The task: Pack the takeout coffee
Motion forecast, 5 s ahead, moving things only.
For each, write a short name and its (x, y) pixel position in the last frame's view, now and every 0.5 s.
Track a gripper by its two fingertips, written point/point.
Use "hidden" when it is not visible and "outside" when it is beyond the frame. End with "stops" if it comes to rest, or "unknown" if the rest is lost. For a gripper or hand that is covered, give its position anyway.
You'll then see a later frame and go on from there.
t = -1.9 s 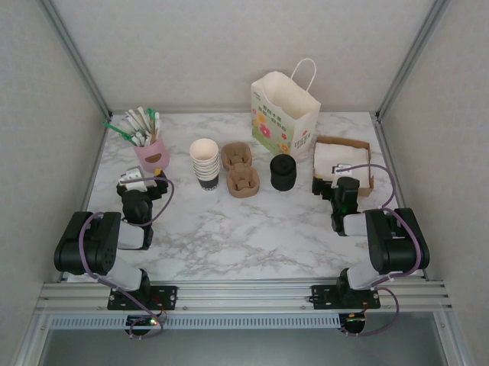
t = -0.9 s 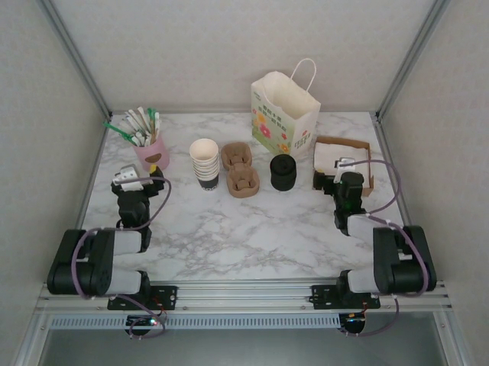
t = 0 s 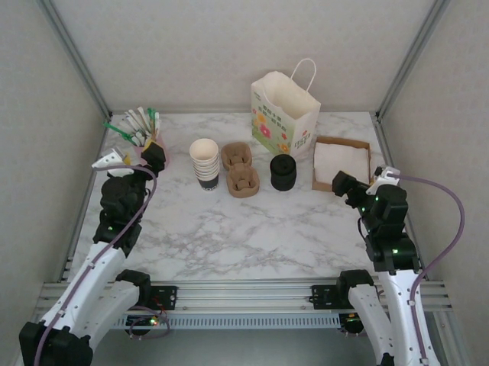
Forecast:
robot's left gripper: (127, 153)/(150, 141) (135, 152)/(156, 137) (170, 139)/(193, 131) (180, 147)/(194, 145) (186, 150)/(193, 150) (190, 150)/(192, 150) (188, 149)/(188, 149) (185, 147)/(185, 147) (185, 148)/(185, 148) (181, 152)/(181, 152) (181, 151)/(182, 151)
robot's right gripper: (342, 173)/(369, 184) (319, 165)/(338, 174) (278, 177)/(298, 179) (277, 191)/(300, 193) (276, 193)/(301, 195) (277, 193)/(301, 195) (276, 194)/(301, 196) (271, 192)/(295, 194) (246, 168)/(264, 175) (221, 155)/(230, 163) (210, 157)/(218, 165)

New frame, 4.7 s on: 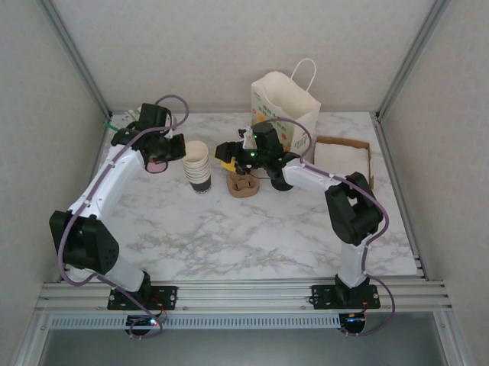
black and white paper cup: (196, 158) (196, 158) (196, 158) (195, 157) (190, 158) (188, 156) (185, 147) (191, 141) (209, 143) (232, 168) (252, 204)
stack of paper cups: (198, 169) (197, 169) (197, 169) (196, 169) (190, 169) stops
robot's left gripper: (181, 151)/(181, 151) (181, 151)/(181, 151) (180, 152)/(181, 151) (180, 152)/(180, 152) (176, 151)/(177, 151) (173, 148)/(173, 148) (168, 146)/(168, 146) (162, 127)/(162, 127) (179, 125)/(179, 125) (219, 164)/(220, 164) (243, 194)/(243, 194)
robot's right gripper: (213, 156)/(222, 164) (209, 157)/(216, 166) (208, 155)/(215, 164) (205, 155)/(212, 164) (203, 159)/(211, 167) (200, 160)/(209, 169) (199, 158)/(210, 168) (205, 152)/(223, 161) (235, 152)/(260, 158) (301, 175)/(329, 186) (306, 183)/(333, 194)

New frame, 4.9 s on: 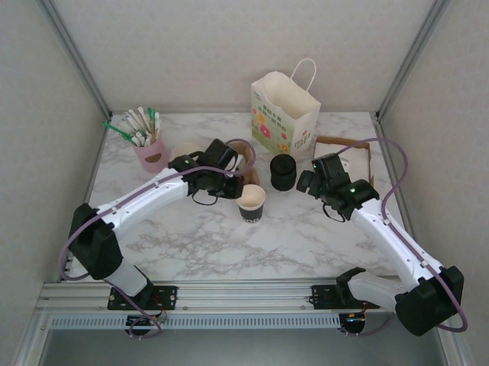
robot's left gripper: (239, 191)/(239, 191) (245, 196)/(245, 196) (240, 194)/(253, 196) (216, 173)/(241, 174) (198, 176)/(223, 177) stops
robot's right gripper: (307, 181)/(334, 193) (304, 183)/(332, 192) (299, 185)/(326, 192) (284, 172)/(311, 175) (273, 161)/(299, 158) (272, 163)/(294, 159) stops

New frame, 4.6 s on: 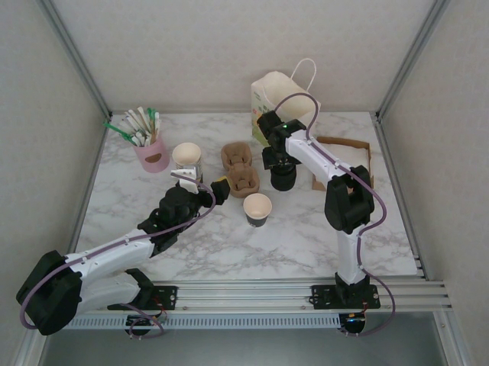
robot's left gripper: (200, 176)/(224, 177) (200, 176)/(224, 177) (200, 176)/(224, 177) (208, 179)/(229, 181) (221, 178)/(235, 180) (246, 168)/(250, 167) (258, 173)/(261, 172) (267, 172)/(269, 172) stops

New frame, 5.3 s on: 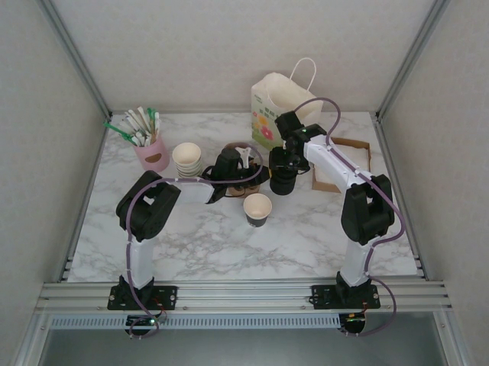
black plastic lid: (283, 168) (283, 168) (283, 168) (283, 168) (284, 167) (286, 166) (287, 167) (282, 176) (267, 196) (263, 204) (261, 204)
robot's left gripper: (269, 174)/(271, 174) (267, 175)/(270, 174) (267, 175)/(271, 174) (267, 175)/(271, 174) (267, 176)/(270, 174) (266, 175)/(270, 174) (258, 162)/(267, 160) (217, 160)/(236, 160) (192, 183)/(213, 183) stops
robot's right gripper: (276, 166)/(295, 166) (276, 166)/(295, 167) (276, 166)/(295, 167) (275, 166)/(294, 167) (276, 166)/(295, 167) (276, 165)/(295, 167) (282, 161)/(302, 163) (274, 173)/(294, 172) (256, 195)/(276, 189) (254, 202)/(273, 196) (252, 203)/(271, 197)

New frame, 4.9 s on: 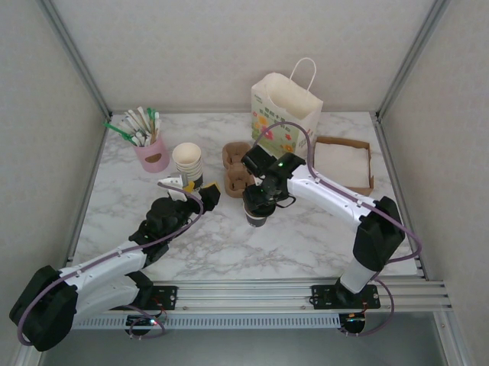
robot's right gripper: (252, 203)/(271, 197) (251, 204)/(269, 198) (249, 205)/(267, 198) (248, 205)/(267, 198) (247, 206)/(266, 198) (246, 206)/(265, 199) stops

